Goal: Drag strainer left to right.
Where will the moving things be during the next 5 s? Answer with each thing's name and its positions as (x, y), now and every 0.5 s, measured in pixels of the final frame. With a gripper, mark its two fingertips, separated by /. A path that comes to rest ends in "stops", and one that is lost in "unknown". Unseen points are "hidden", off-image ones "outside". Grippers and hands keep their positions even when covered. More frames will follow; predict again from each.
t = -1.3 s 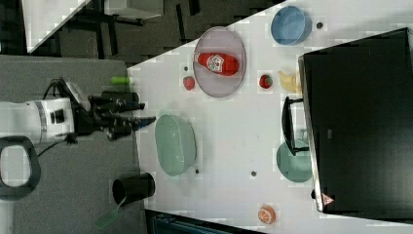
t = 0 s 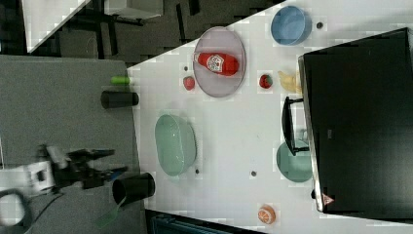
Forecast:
green oval strainer: (175, 144) (175, 144) (175, 144) (175, 144) (180, 143) (192, 142) (204, 140) (216, 139) (229, 139) (239, 138) (247, 138)
black robot gripper: (115, 152)/(128, 169) (139, 144)/(148, 164) (156, 139)/(163, 161) (171, 136)/(176, 160) (186, 132)/(189, 159) (198, 128)/(201, 157) (211, 125)/(214, 155) (225, 123)/(228, 155) (241, 123)/(243, 156) (255, 120)/(256, 154) (261, 124)/(264, 155)

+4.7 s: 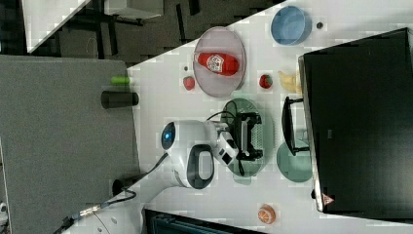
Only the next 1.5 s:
black robot gripper: (261, 120)/(262, 154) (261, 128)/(265, 156) (200, 130)/(211, 157) (139, 132)/(156, 158)

